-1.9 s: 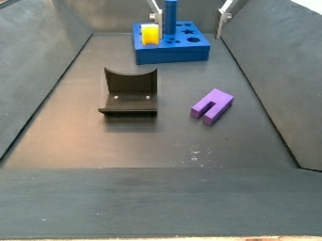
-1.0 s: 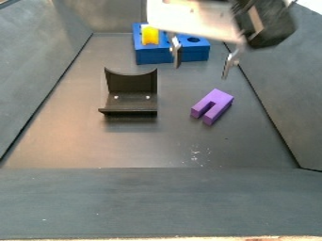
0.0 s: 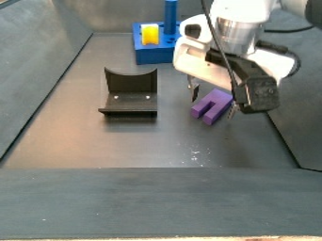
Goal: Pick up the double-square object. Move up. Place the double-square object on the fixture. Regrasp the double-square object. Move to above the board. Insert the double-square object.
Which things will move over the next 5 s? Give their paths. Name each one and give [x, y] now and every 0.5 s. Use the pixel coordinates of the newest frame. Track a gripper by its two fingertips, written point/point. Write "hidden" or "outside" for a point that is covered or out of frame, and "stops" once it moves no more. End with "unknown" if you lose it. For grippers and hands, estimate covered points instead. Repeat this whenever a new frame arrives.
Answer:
purple double-square block: [212, 106] [214, 107] [213, 107] [216, 106] [218, 98] [222, 84] [227, 64] [232, 43] [215, 1] hidden hidden
gripper: [195, 102]/[228, 117] [201, 109]/[221, 118] [204, 110]/[218, 117] [206, 110]/[221, 116] [207, 100]/[223, 107] [211, 85]/[228, 91] [214, 69]/[232, 76] [220, 43]/[241, 49] outside/[221, 2] outside outside

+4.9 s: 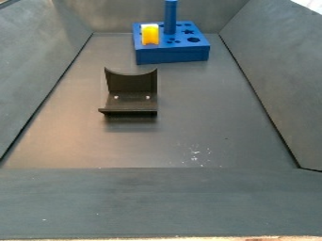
purple double-square block: hidden hidden [151, 14] [144, 30] [137, 47] [129, 63] [131, 79] [131, 85] stops
gripper: outside outside [138, 28]/[159, 28] [122, 31]/[143, 31] [120, 50]/[140, 49] [122, 78]/[139, 78] [112, 95]/[147, 94] [106, 76]/[145, 75] [102, 51]/[144, 51] [103, 16]/[146, 14] [106, 9]/[147, 5]

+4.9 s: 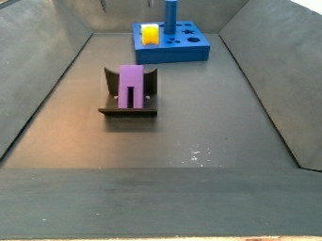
purple double-square block: [131, 87] [131, 87] [131, 87] [131, 87] [131, 87] [131, 87] [131, 87] [131, 87] [131, 87] [133, 76] [140, 51]
gripper: [106, 8]/[147, 5] [106, 11]/[147, 6] [105, 11]/[148, 6] [106, 9]/[150, 6] [105, 6]/[151, 4] [108, 19]/[152, 16] [113, 49]/[153, 47] [114, 71]/[152, 69] [114, 81]/[150, 80] [126, 77]/[142, 76] [134, 48]/[151, 48]

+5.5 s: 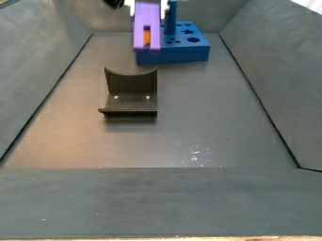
purple double-square block: [147, 26] [155, 4] hidden hidden hidden hidden hidden hidden hidden hidden hidden
gripper: [141, 15]/[159, 16] outside outside outside outside outside outside outside outside outside outside

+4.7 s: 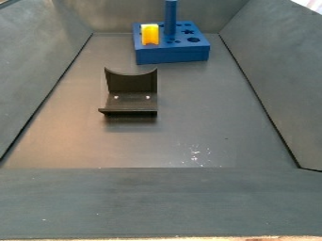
purple double-square block: hidden [155, 0] [155, 0] hidden hidden hidden [148, 0] hidden [138, 2] [141, 6] [145, 12]
gripper: outside outside outside outside outside outside outside outside outside outside [138, 6]/[150, 6]

